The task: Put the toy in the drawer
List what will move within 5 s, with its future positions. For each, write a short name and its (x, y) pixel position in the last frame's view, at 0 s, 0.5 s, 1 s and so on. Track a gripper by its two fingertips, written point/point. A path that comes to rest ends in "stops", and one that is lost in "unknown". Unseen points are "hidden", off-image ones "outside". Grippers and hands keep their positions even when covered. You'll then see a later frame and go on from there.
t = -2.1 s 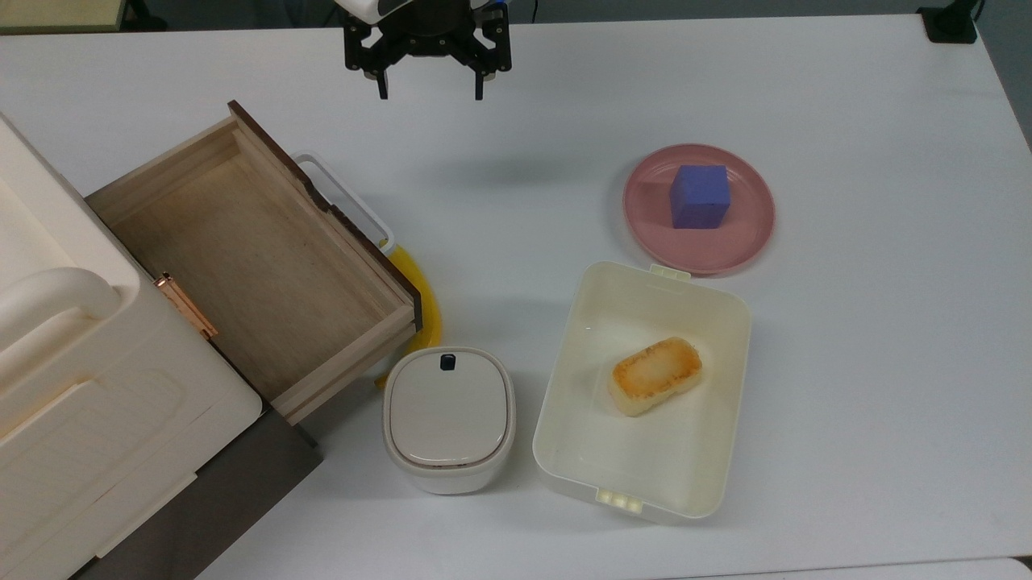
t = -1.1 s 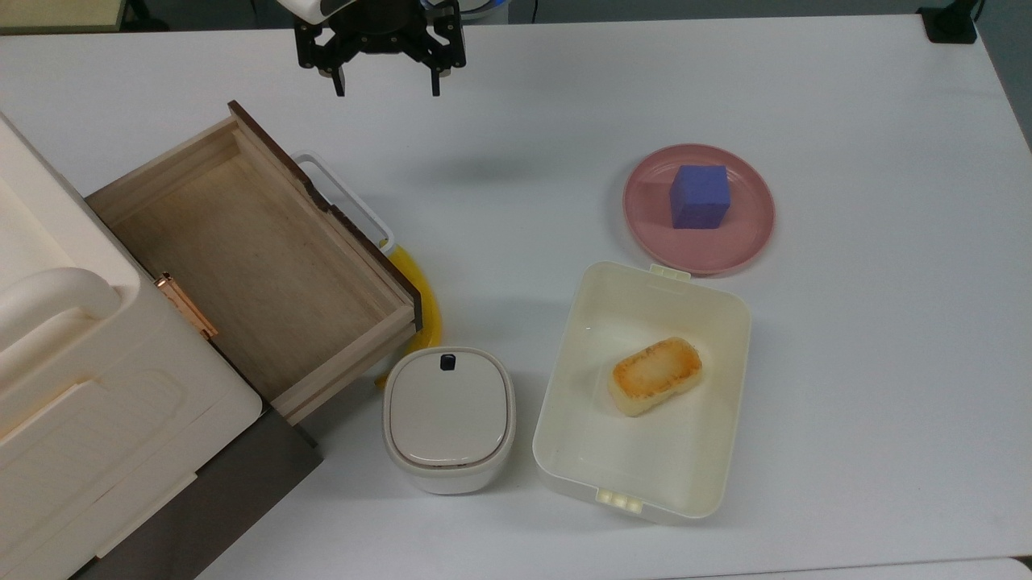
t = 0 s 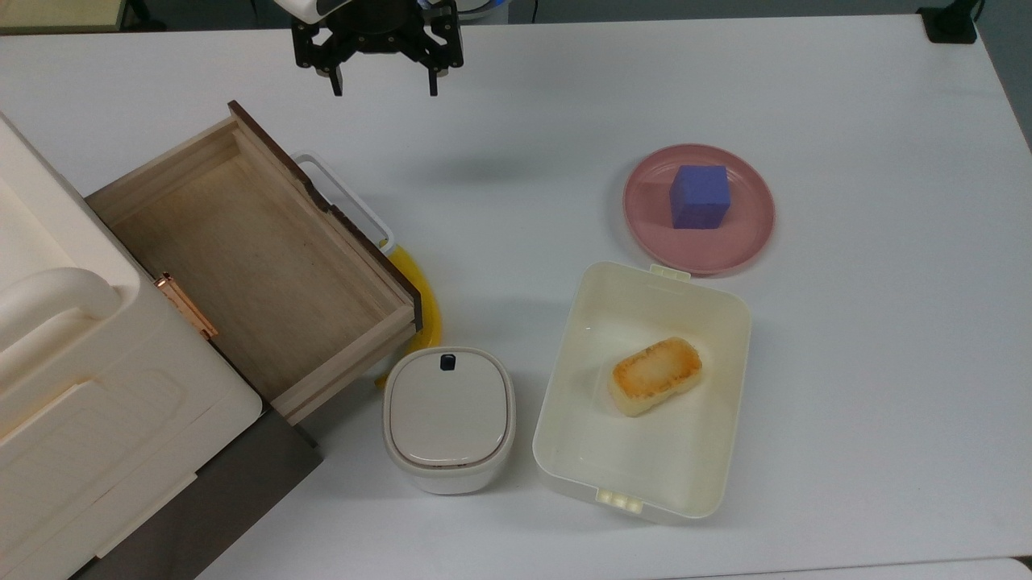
gripper: (341, 90)/(428, 90) (357, 90)/(443, 87) (362, 59)/(446, 56) (371, 99)/(451, 101) (361, 125)/(437, 131) (336, 161)/(410, 166) (333, 178)/(402, 181) (351, 194)/(420, 209) (363, 219)/(432, 230) (353, 234)/(420, 245) (340, 238)/(409, 248)

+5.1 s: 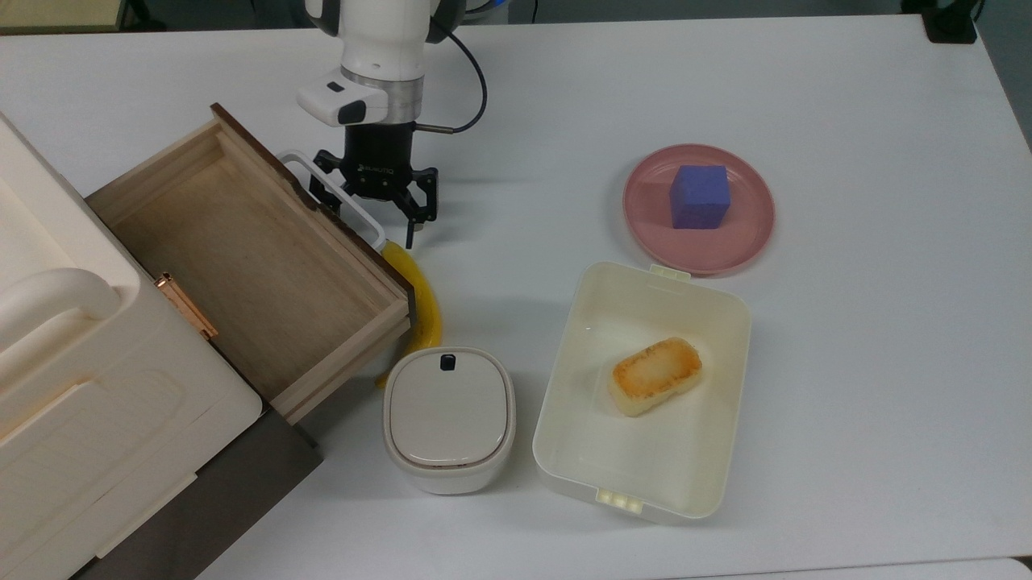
yellow banana: (416, 311) (418, 310) (426, 303) (429, 300) (450, 296) (472, 295) (483, 303) stops
gripper: (336, 237)/(405, 247) (333, 239)/(398, 248) (333, 250)/(395, 258) (345, 255)/(404, 262) (353, 259)/(406, 265) (375, 267)/(405, 269) (389, 269)/(391, 269) (367, 266)/(405, 270) (352, 249)/(423, 259) (355, 244)/(425, 257) (402, 216)/(470, 236)

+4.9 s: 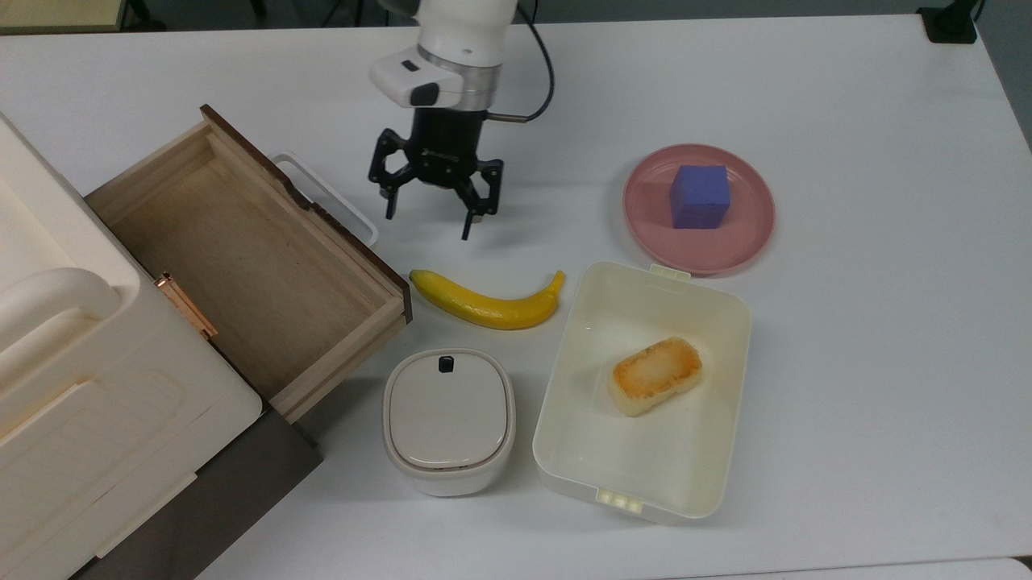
gripper: (392, 219)/(461, 238) (449, 185)/(516, 210) (465, 122)/(542, 127) (455, 97)/(532, 103) (443, 135)/(516, 140) (395, 181)/(466, 187) (359, 215)/(429, 221) (340, 239)/(410, 245) (338, 276)/(407, 282) (344, 298)/(411, 302) (371, 309)/(402, 310)

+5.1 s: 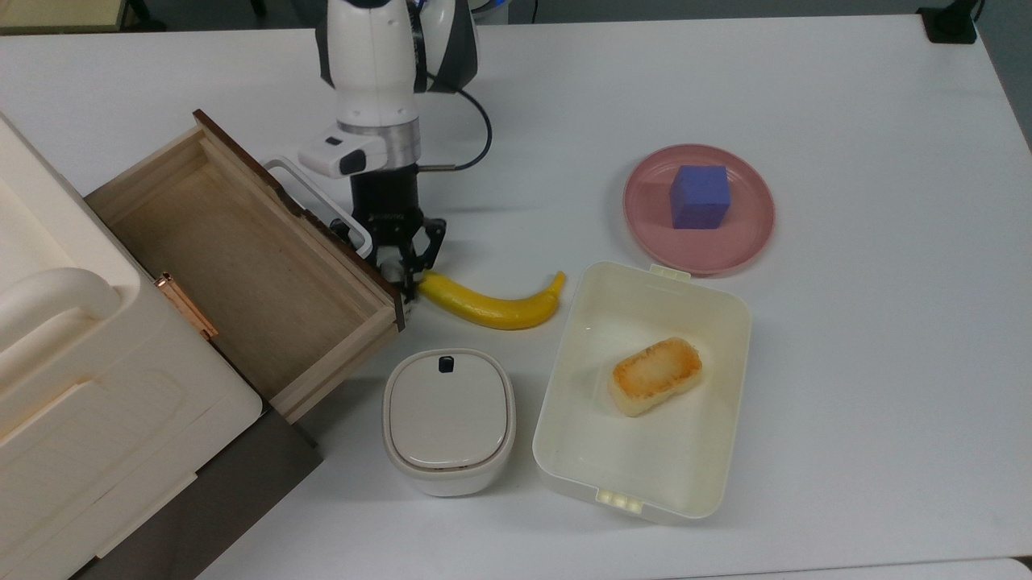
panda toy: (390, 290) (417, 236) (450, 198) (429, 158) (352, 143) (257, 207) (223, 265) (224, 302) (238, 302) stops
gripper: (378, 299)/(409, 299) (402, 247)/(433, 247) (428, 203)/(460, 209) (459, 144)/(496, 149) (329, 155)/(365, 162) (243, 195)/(276, 206) (200, 268)/(232, 281) (209, 307)/(241, 319) (214, 300)/(278, 322) (242, 241)/(317, 267) (294, 120)/(374, 146)

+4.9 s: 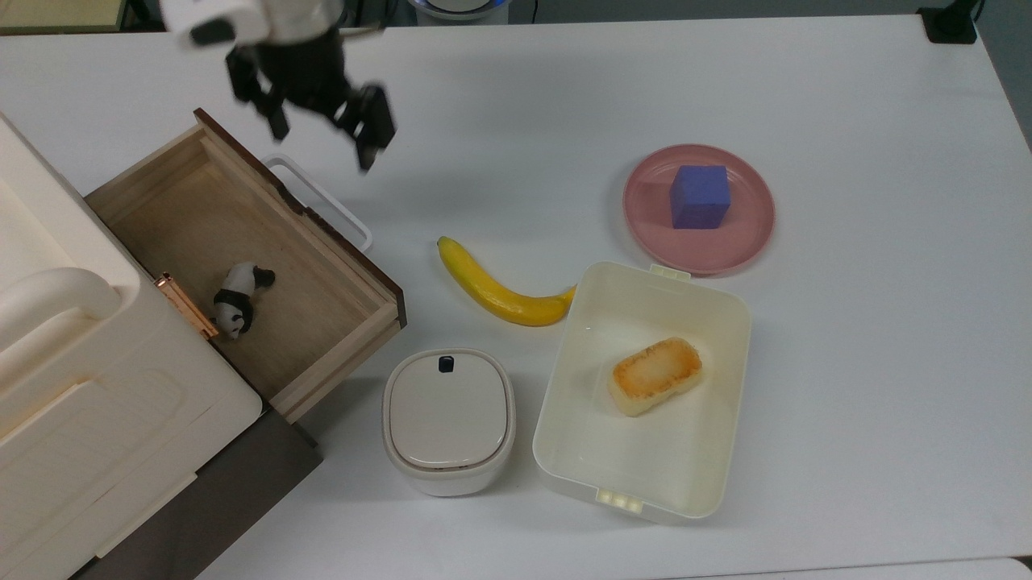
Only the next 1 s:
gripper: (284, 141)/(362, 168) (384, 34)/(473, 43) (359, 55)/(446, 58)

